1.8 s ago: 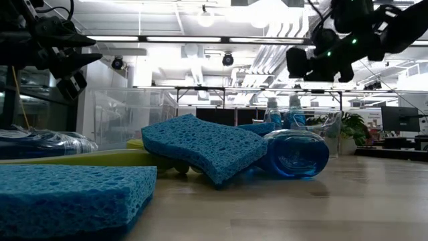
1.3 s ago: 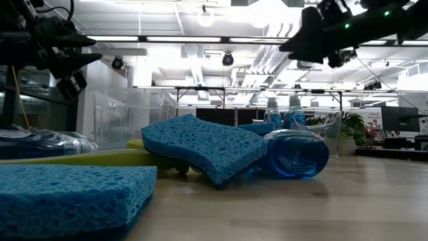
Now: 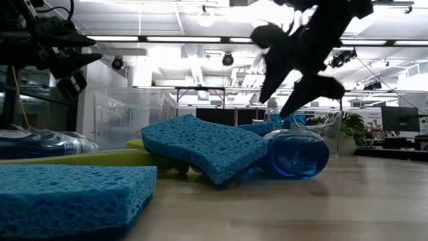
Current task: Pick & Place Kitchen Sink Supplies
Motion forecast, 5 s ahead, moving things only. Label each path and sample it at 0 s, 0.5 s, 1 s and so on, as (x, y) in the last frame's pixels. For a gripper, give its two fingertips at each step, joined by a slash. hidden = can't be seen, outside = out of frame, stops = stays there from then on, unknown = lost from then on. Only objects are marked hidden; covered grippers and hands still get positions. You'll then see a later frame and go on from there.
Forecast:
blue dish soap bottle: (286, 153) (286, 153) (289, 153) (305, 155) (329, 154) (289, 145) (245, 121) (245, 119) (248, 112) (262, 93) (286, 78)
blue sponge: (247, 133) (249, 133) (234, 137) hidden hidden hidden hidden hidden hidden hidden hidden
robot's right gripper: (261, 106)/(280, 118) (248, 139)/(272, 147) (235, 145)/(259, 154) (251, 154)/(272, 160) (263, 158)/(276, 161) (236, 125)/(248, 128) (224, 86)/(234, 87) (226, 76)/(236, 77) (232, 79)/(243, 81) (252, 58)/(262, 60) (276, 43)/(285, 45)

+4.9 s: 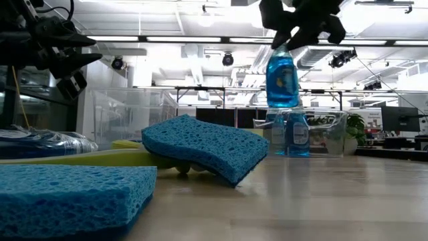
blue dish soap bottle: (282, 78) (301, 78) (309, 85) (303, 101) (295, 119) (288, 127) (285, 129) (282, 129) stops
robot's right gripper: (273, 46)/(283, 48) (287, 41)/(296, 42) (301, 59)/(310, 60) (296, 75)/(304, 76) (286, 92)/(294, 93) (275, 101)/(283, 101) (274, 104)/(284, 104) (271, 106)/(283, 105) (268, 102)/(284, 102) (275, 78)/(290, 81) (292, 64)/(305, 68)

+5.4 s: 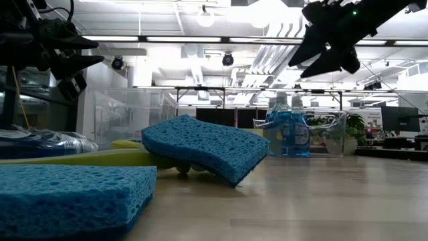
blue sponge: hidden hidden hidden hidden hidden hidden (217, 132) (213, 132) (207, 102) (214, 94) (225, 94)
robot's right gripper: (289, 68)/(300, 78) (269, 87)/(285, 106) (245, 109)/(268, 130) (222, 122)/(247, 142) (210, 124)/(233, 145) (206, 121)/(226, 140) (211, 125)/(223, 137) (217, 131)/(217, 131) (214, 98)/(214, 98) (214, 56)/(214, 56) (225, 62)/(225, 62)

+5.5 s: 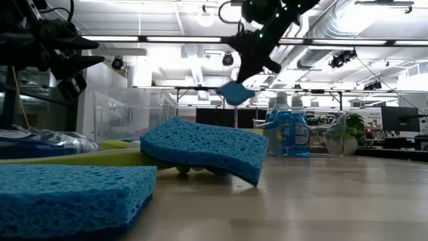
blue sponge: (235, 93) (244, 110) (243, 120) (243, 128) (246, 129) hidden hidden hidden hidden hidden hidden
robot's right gripper: (237, 83)/(237, 83) (247, 101)/(247, 101) (242, 111)/(242, 111) (247, 121)/(247, 121) (250, 121)/(250, 121) (249, 121)/(253, 120) (247, 117)/(253, 116) (237, 94)/(244, 94) (228, 66)/(233, 68) (219, 37)/(222, 41) (215, 26)/(219, 33)

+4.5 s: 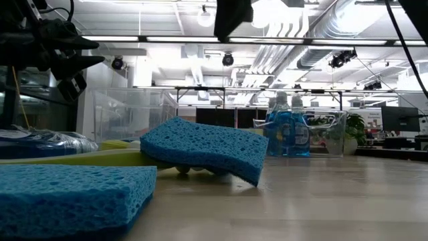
wavy blue scrub sponge: (205, 149) (205, 149) (205, 149) (205, 149) (205, 149) (205, 149) (205, 149) (205, 149) (205, 149) (212, 149) (217, 150)
robot's right gripper: (219, 37)/(222, 41) (215, 26)/(219, 33) (204, 64)/(213, 70) (183, 97)/(194, 106) (202, 96)/(220, 116) (199, 104)/(216, 124) (194, 105)/(213, 125) (186, 109)/(204, 130) (180, 116)/(199, 136) (174, 114)/(192, 134) (171, 123)/(190, 141)

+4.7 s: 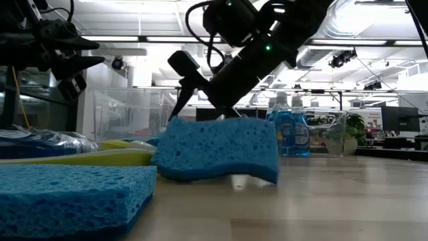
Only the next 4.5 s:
robot's right gripper: (170, 120)/(189, 140) (173, 125)/(188, 140) (176, 130)/(182, 137) (177, 119)/(177, 119) (195, 104)/(195, 105) (219, 101)/(230, 116) (257, 84)/(264, 117) (271, 93)/(260, 123) (260, 116)/(249, 140) (252, 123)/(244, 147)

